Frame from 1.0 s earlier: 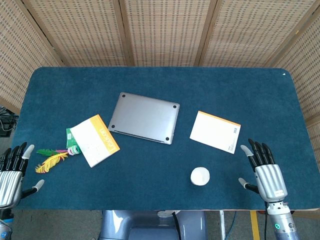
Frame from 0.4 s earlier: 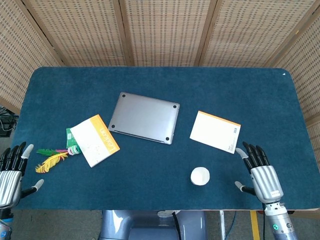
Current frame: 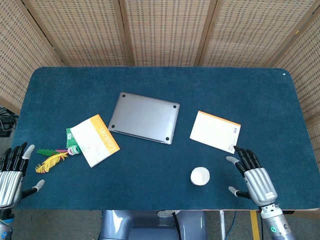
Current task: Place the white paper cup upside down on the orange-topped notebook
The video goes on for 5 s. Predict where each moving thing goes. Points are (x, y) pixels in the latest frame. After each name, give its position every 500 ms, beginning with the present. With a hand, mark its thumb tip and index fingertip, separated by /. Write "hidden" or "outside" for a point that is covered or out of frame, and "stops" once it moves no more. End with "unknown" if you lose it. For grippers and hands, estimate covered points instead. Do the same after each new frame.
white paper cup: (200, 176) (200, 176) (200, 176) (200, 176) (197, 177) (193, 166) (196, 147) (204, 142) (212, 143) (217, 144) (216, 147)
right robot hand: (230, 187)/(227, 158) (211, 193)/(205, 165) (205, 191)/(197, 165) (202, 188)/(195, 165) (198, 186)/(193, 167) (194, 174)/(191, 156) (195, 154)/(196, 137) (203, 148)/(206, 132) (213, 149)/(217, 132) (217, 151)/(220, 128) (213, 155)/(214, 133)

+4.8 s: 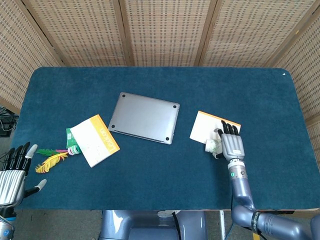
white paper cup: (216, 146) (215, 149) (214, 150) (213, 151) (207, 150) (199, 145) (199, 144) (201, 145) (207, 147) (211, 151) (211, 154)
right robot hand: (214, 154)/(215, 131) (211, 156)/(212, 135) (209, 158)/(210, 137) (207, 158)/(208, 138) (201, 155)/(203, 138) (197, 151)/(199, 133) (197, 149)/(200, 132) (198, 150)/(202, 134) (206, 151)/(211, 136) (212, 156)/(219, 132) (220, 164)/(227, 133)

